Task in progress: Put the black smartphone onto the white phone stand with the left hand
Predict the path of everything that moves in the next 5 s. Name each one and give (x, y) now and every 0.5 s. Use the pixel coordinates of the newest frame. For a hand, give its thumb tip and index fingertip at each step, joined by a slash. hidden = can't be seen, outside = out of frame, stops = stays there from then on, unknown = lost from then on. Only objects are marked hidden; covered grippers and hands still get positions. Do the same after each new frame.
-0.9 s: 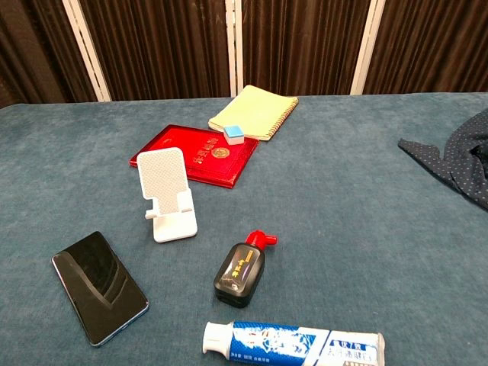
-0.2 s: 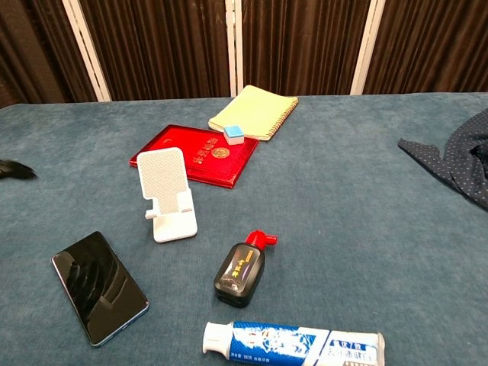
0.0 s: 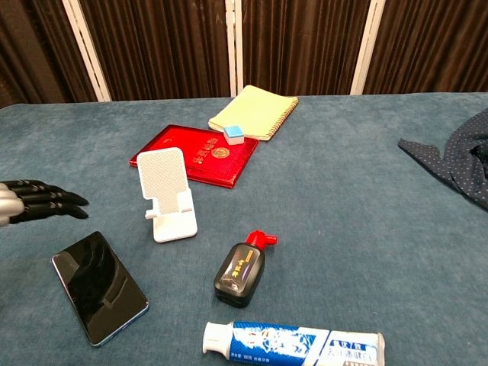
black smartphone: (99, 287) (99, 287) (99, 287) (82, 280) (69, 238) (87, 140) (144, 125) (156, 143) (158, 154) stops
silver and black robot hand: (0, 284)/(88, 217) (40, 303)/(122, 242) (56, 308)/(127, 262) (49, 298)/(108, 254) (41, 255)/(93, 213) (62, 152)/(113, 119) (114, 124)/(175, 113) (128, 140)/(191, 133) (133, 153)/(194, 148) (137, 157)/(205, 151) (128, 144)/(220, 134)

